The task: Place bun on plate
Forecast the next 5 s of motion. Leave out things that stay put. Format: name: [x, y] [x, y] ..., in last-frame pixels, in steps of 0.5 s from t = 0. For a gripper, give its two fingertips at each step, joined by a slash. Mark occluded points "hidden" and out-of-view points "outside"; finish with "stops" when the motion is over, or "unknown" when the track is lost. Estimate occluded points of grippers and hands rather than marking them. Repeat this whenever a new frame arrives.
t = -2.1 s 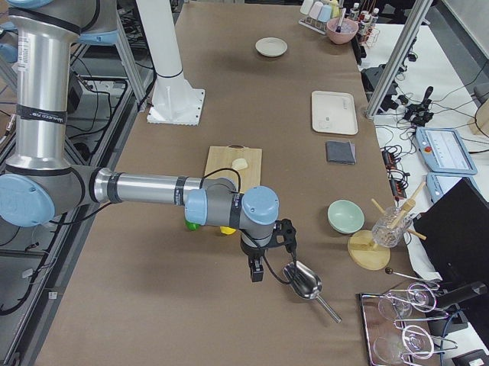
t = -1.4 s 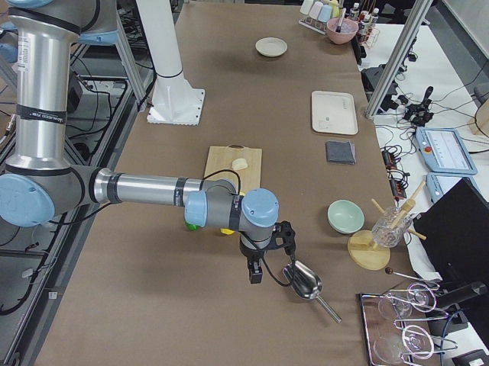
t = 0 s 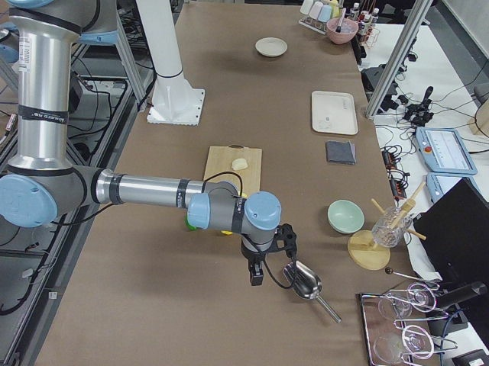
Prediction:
robot's left gripper: outside outside outside outside outside [271, 5]/[269, 11] [276, 24]/[275, 29] [275, 36]/[274, 40] [273, 41]/[272, 44] [274, 43]/[274, 43] [276, 44]/[276, 44]
robot's right gripper: [254, 250]/[257, 278] [260, 243]/[263, 270] [258, 244]/[260, 272] [257, 244]/[259, 271] [257, 244]/[259, 272] [256, 245]/[257, 273] [253, 246]/[255, 274] [253, 243]/[255, 271] [253, 241]/[255, 268] [255, 237]/[258, 264] [262, 215]/[267, 240]

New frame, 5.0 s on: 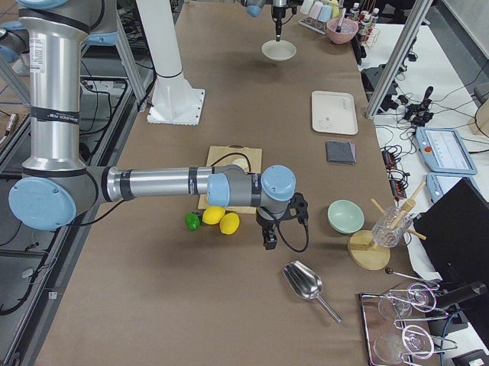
round cream plate: [279, 50] [274, 72] [269, 90] [266, 102] [265, 103] stops
small pale bun: [240, 164] [240, 164] [240, 164] [240, 164] [240, 164] [240, 164] [240, 164] [244, 153] [251, 135] [258, 117] [264, 105]
robot's left gripper: [276, 44]/[276, 44] [270, 62]/[270, 62] [261, 84]/[261, 84] [260, 92]/[260, 92] [259, 94]/[259, 94] [258, 94]/[258, 95] [258, 94]/[258, 95] [259, 89]/[261, 93] [262, 72]/[265, 76] [262, 57]/[263, 62] [262, 53]/[263, 59]
robot's right gripper: [262, 216]/[267, 241] [263, 173]/[266, 195] [261, 146]/[264, 165] [248, 140]/[252, 156] [241, 148]/[245, 163] [239, 155]/[243, 168] [238, 161]/[240, 169] [239, 160]/[240, 163] [249, 137]/[249, 139] [259, 110]/[260, 112] [262, 105]/[262, 107]

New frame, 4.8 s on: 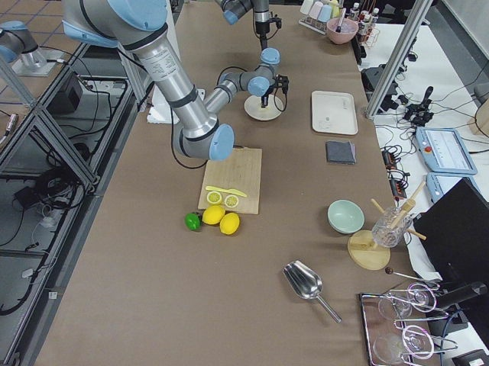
robot's left gripper: [262, 54]/[263, 59] [262, 53]/[263, 59] [262, 53]/[263, 58] [267, 42]/[268, 47] [272, 20]/[270, 25] [269, 6]/[266, 12] outside/[262, 4] outside/[260, 1] stops
robot's right gripper: [262, 106]/[262, 108] [261, 105]/[261, 108] [260, 98]/[260, 111] [265, 101]/[266, 115] [271, 144]/[274, 160] [264, 208]/[272, 230] [258, 249]/[266, 276] [256, 256]/[263, 283] stops

